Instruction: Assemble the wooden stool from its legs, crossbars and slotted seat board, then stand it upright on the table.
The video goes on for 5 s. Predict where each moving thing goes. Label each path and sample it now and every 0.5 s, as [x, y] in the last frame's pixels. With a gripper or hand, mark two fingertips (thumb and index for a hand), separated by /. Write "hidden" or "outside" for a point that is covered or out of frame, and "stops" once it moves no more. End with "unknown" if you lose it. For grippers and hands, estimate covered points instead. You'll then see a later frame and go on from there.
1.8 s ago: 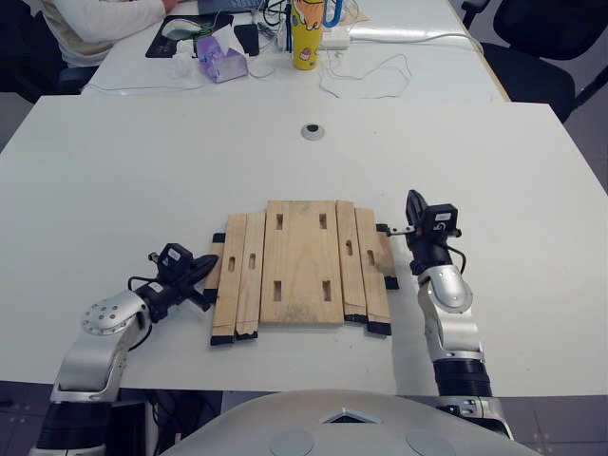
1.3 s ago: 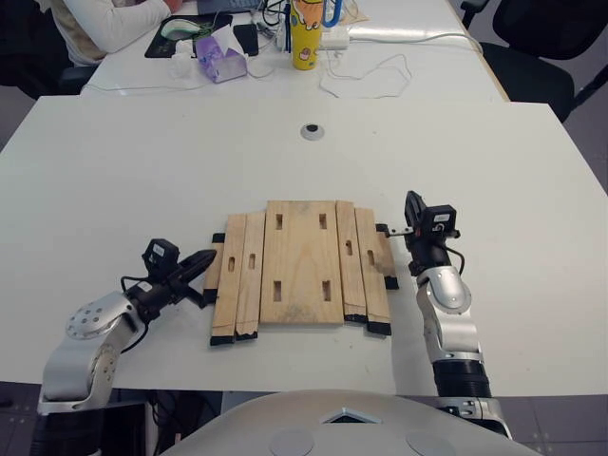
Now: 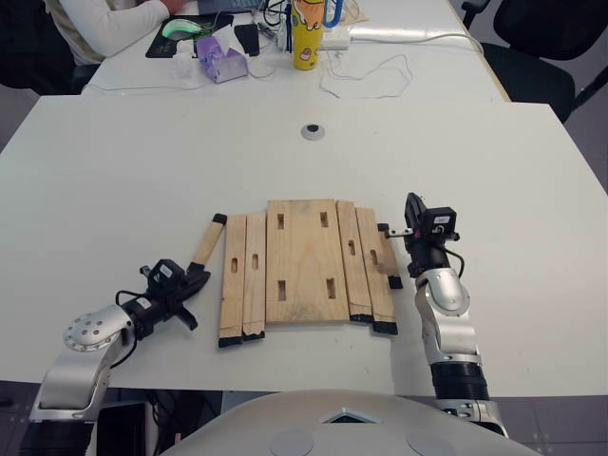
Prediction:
short wooden crossbar with black ends: [206, 246] [206, 241] [206, 238] [206, 227] [232, 169] [294, 143] [315, 153] [318, 158] [348, 162] [376, 197] [383, 220]
left gripper: [203, 270]/[210, 273] [193, 257]/[208, 264] [187, 248]/[206, 258] [190, 242]/[202, 249] [212, 192]/[227, 200] [269, 167]/[284, 178] [289, 174]/[303, 186] [291, 178]/[305, 190] [278, 179]/[296, 193] [240, 182]/[250, 189] [219, 182]/[224, 183]
right gripper: [409, 193]/[413, 193] [409, 193]/[413, 193] [408, 192]/[412, 192] [405, 183]/[409, 183] [369, 150]/[374, 150] [324, 125]/[332, 127] [325, 119]/[335, 123] [330, 124]/[339, 128] [361, 134]/[370, 135] [387, 173]/[396, 174] [395, 198]/[403, 199]

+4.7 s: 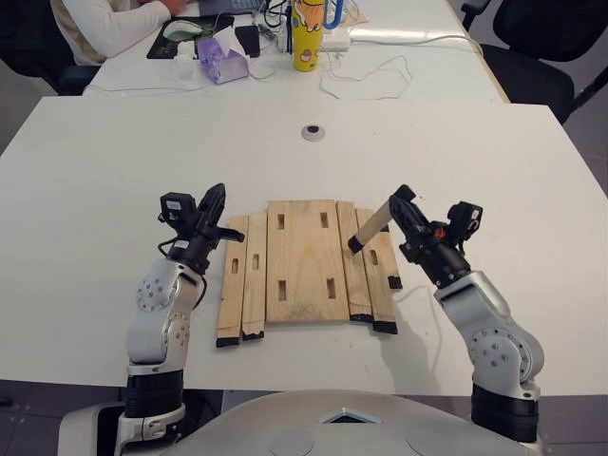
short wooden crossbar with black ends: [381, 219] [385, 220] [389, 222] [392, 220] [388, 209] [386, 207] [394, 207] [403, 208] stops
short wooden crossbar with black ends: [389, 256] [392, 255] [395, 254] [398, 254] hidden hidden [431, 247] hidden hidden [431, 246] [431, 246]
slotted wooden leg with black tip: [353, 260] [356, 258] [360, 256] [364, 252] [370, 242] [376, 238] [383, 237] [387, 237] stops
slotted wooden leg with black tip: [375, 270] [379, 269] [382, 268] [387, 266] [399, 262] [409, 260] [416, 259] stops
right gripper: [391, 197]/[400, 198] [397, 199]/[406, 200] [402, 202]/[411, 203] [405, 201]/[415, 202] [394, 190]/[407, 190] [387, 190]/[401, 189] [391, 198]/[406, 198] [396, 210]/[410, 212] [424, 163]/[443, 163] [461, 47]/[470, 47] [432, 89]/[438, 89]

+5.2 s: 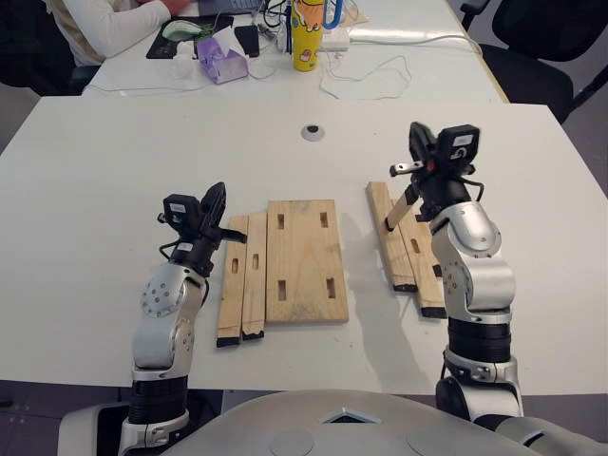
short wooden crossbar with black ends: [403, 207] [402, 207] [401, 207] [403, 207] [403, 207] [403, 206] [402, 206] [396, 202] [387, 176] [379, 170] [370, 172]
slotted wooden leg with black tip: [390, 237] [390, 237] [390, 237] [390, 236] [389, 236] [387, 235] [389, 235] [385, 229] [371, 198] [350, 182] [328, 170]
slotted wooden leg with black tip: [418, 258] [418, 258] [418, 258] [418, 258] [418, 258] [418, 258] [424, 258] [436, 257] stops
left gripper: [220, 181]/[224, 183] [215, 184]/[219, 185] [207, 188]/[211, 188] [207, 192]/[209, 192] [208, 192]/[210, 192] [208, 192]/[211, 192] [210, 190]/[213, 190] [213, 187]/[216, 188] [212, 185]/[216, 186] [234, 175]/[238, 174] [262, 164]/[266, 161]
right gripper: [414, 123]/[420, 123] [449, 140]/[460, 136] [397, 237]/[414, 225] [389, 261]/[408, 248] [384, 256]/[403, 245] [379, 252]/[399, 241] [378, 253]/[401, 243] [382, 247]/[404, 237] [369, 220]/[391, 210] [354, 210]/[376, 196] [340, 205]/[361, 188]

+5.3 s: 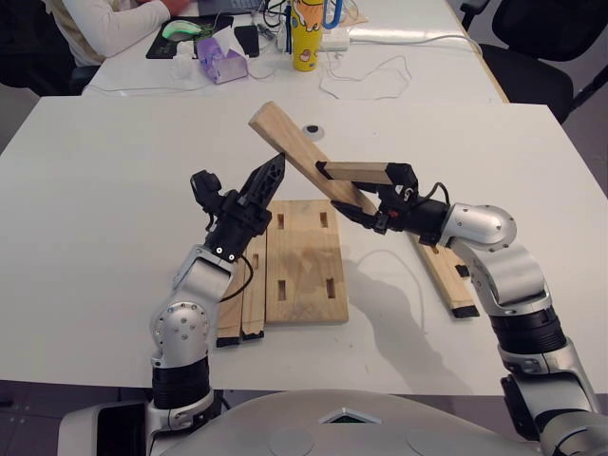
short wooden crossbar with black ends: [365, 173] [359, 173] [354, 178] [348, 184] [341, 183] [314, 173] [292, 163] [292, 168] [288, 166] [278, 170] [263, 178]
slotted wooden leg with black tip: [314, 163] [312, 166] [309, 172] [305, 179] [300, 183] [279, 182] [260, 179] [260, 185] [256, 183] [244, 185] [228, 188]
wooden seat board with four slots: [305, 260] [305, 260] [305, 260] [305, 260] [305, 260] [305, 260] [304, 260] [302, 256] [304, 222] [305, 208] [306, 208]
left gripper: [278, 158]/[283, 153] [280, 167]/[289, 164] [276, 167]/[290, 162] [266, 158]/[280, 149] [257, 155]/[264, 146] [234, 155]/[241, 147] [212, 155]/[218, 147] [211, 162]/[217, 154] [208, 159]/[214, 152] [197, 161]/[204, 153] [182, 164]/[189, 155]
right gripper: [332, 202]/[352, 182] [329, 204]/[350, 184] [326, 207]/[348, 188] [324, 211]/[346, 192] [324, 216]/[343, 195] [325, 244]/[332, 214] [335, 313]/[330, 281] [329, 314]/[324, 285] [314, 276]/[318, 249] [308, 260]/[315, 235] [308, 260]/[315, 235]
person's hand: [182, 0]/[194, 0] [185, 0]/[196, 0] [183, 0]/[195, 0] [170, 0]/[180, 1] [152, 0]/[161, 2] outside outside outside outside outside outside

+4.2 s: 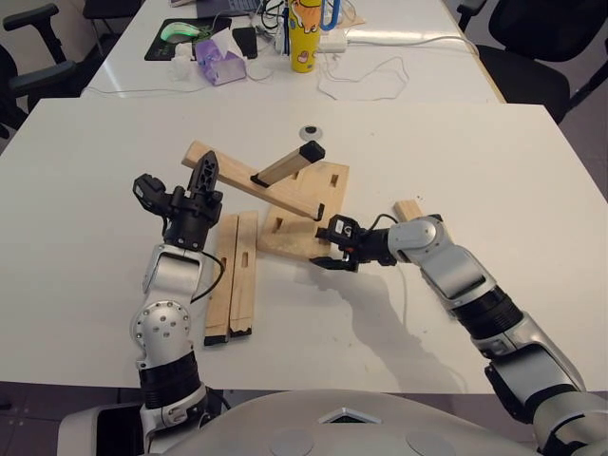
short wooden crossbar with black ends: [287, 165] [272, 173] [258, 180] [259, 180] [269, 180] [291, 192] [302, 203] [303, 200] [302, 194] [306, 189] [312, 185]
slotted wooden leg with black tip: [255, 182] [238, 186] [222, 188] [219, 184] [225, 180] [244, 181] [256, 184] [256, 181] [254, 176] [258, 171] [262, 167]
wooden seat board with four slots: [305, 208] [305, 208] [306, 208] [306, 208] [307, 209] [308, 211] [310, 212] [311, 209] [311, 206] [314, 201] [317, 198]
left gripper: [206, 159]/[213, 151] [191, 162]/[198, 154] [176, 163]/[184, 155] [176, 156]/[186, 148] [183, 151]/[199, 142] [210, 152]/[232, 147] [230, 157]/[252, 155] [222, 135]/[247, 135] [208, 106]/[235, 107] [177, 122]/[202, 121] [180, 190]/[199, 190]
right gripper: [309, 260]/[315, 235] [308, 260]/[315, 235] [308, 260]/[315, 235] [308, 260]/[315, 235] [308, 260]/[315, 235] [309, 261]/[317, 236] [307, 260]/[317, 237] [307, 257]/[316, 233] [306, 253]/[316, 230] [317, 246]/[328, 224] [336, 239]/[349, 220]

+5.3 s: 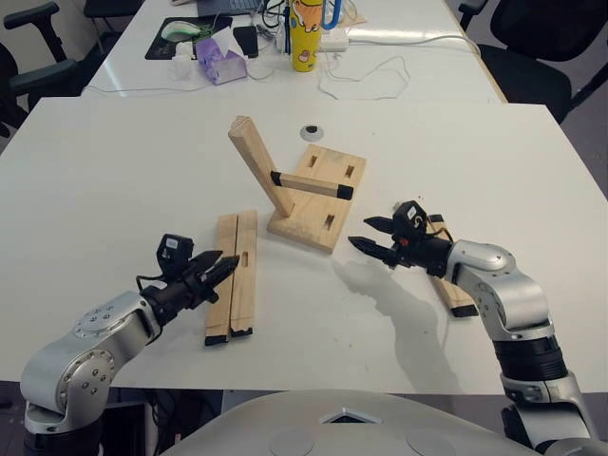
slotted wooden leg with black tip: [222, 278] [222, 278] [205, 253] [203, 250] [204, 250] [210, 238] [182, 110] [236, 49] [268, 58] [269, 69] [272, 72]
left gripper: [223, 251]/[239, 256] [218, 272]/[234, 282] [211, 236]/[224, 245] [200, 221]/[225, 230] [200, 247]/[224, 252] [199, 243]/[222, 246] [164, 124]/[197, 130] [212, 59]/[249, 79] [241, 62]/[275, 89] [244, 72]/[276, 100] [243, 88]/[280, 118]
right gripper: [348, 237]/[363, 220] [347, 245]/[363, 228] [337, 241]/[353, 224] [337, 241]/[353, 224] [338, 243]/[355, 226] [349, 218]/[367, 204] [400, 66]/[414, 64] [312, 6]/[327, 9] [301, 0]/[316, 1] [306, 0]/[321, 0] [306, 0]/[321, 0]

